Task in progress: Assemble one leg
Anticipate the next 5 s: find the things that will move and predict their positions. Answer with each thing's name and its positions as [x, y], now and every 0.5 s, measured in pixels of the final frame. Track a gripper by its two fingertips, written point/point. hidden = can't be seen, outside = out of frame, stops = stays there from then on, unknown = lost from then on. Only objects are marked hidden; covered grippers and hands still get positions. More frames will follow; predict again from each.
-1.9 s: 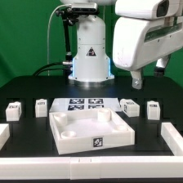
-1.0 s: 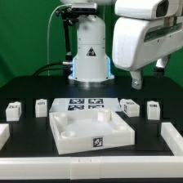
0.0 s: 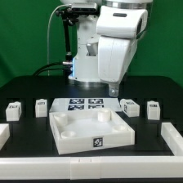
white square tabletop: [90, 130] [90, 130] [90, 130] [90, 130] [90, 130] [90, 130] [84, 128] [83, 127] [90, 129] [104, 133] [120, 138]
gripper: [115, 94]/[121, 81] [95, 92]/[96, 81] [84, 96]/[86, 85] [80, 102]/[80, 90] [82, 119]/[81, 105] [82, 118]/[81, 106] [81, 113]/[81, 111] [81, 112]/[81, 111] [87, 113]/[87, 112] [102, 117]/[102, 116] [116, 122]/[115, 120]

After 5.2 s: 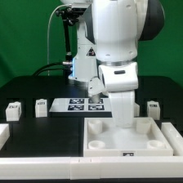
white square tabletop: [126, 139] [135, 142] stops
gripper: [121, 124]/[120, 122] [127, 126]/[126, 124] [128, 130]/[125, 121] [129, 132]/[124, 118] [119, 109]/[117, 98] [115, 109]/[120, 98] [108, 107]/[127, 99] [127, 101]/[152, 99] [145, 99]/[169, 96] [142, 96]/[166, 94] [143, 97]/[168, 95]

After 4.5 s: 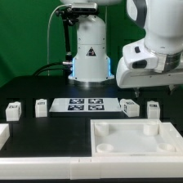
white table leg with tags: [154, 110] [154, 110] [154, 110] [154, 110] [154, 110] [153, 108] [154, 96] [155, 80] [154, 82] [153, 83] [159, 87]
gripper: [142, 96]/[166, 94] [143, 97]/[168, 95] [146, 106]/[170, 104] [146, 111]/[170, 109] [145, 112]/[163, 111] [149, 112]/[160, 111] [148, 89]/[159, 88] [150, 82]/[161, 81] [151, 84]/[162, 83] [146, 82]/[158, 80] [151, 85]/[164, 83]

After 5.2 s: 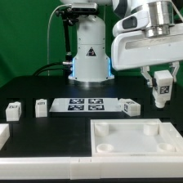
white table leg with tags: [162, 88] [165, 100] [165, 103] [165, 111] [163, 115] [169, 118] [167, 126] [166, 131] stops
gripper: [159, 87]/[172, 85] [158, 100]/[172, 98] [157, 101]/[170, 99] [156, 109]/[171, 106] [155, 111]/[170, 109] [161, 114]/[176, 112] [158, 122]/[172, 120] [158, 128]/[172, 125] [155, 128]/[175, 125] [149, 129]/[181, 124] [149, 130]/[181, 125]

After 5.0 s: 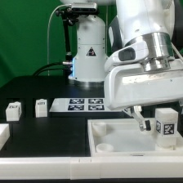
gripper: [149, 130]/[181, 125] [154, 125]/outside [153, 127]/outside [158, 127]/[176, 122] [158, 126]/[174, 123] [156, 125]/[172, 127] [158, 124]/[170, 128] [150, 125]/outside [151, 128]/outside [151, 130]/[181, 124] [159, 128]/[173, 126]

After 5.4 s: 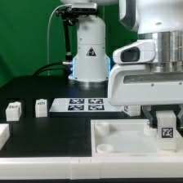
gripper: [157, 128]/[174, 127] [160, 126]/[174, 129] [160, 125]/[180, 131] [154, 126]/outside [154, 129]/outside [155, 132]/[181, 126] [162, 130]/[175, 128] [160, 129]/[176, 130] [161, 128]/[175, 132] [155, 126]/[181, 134] [151, 129]/outside

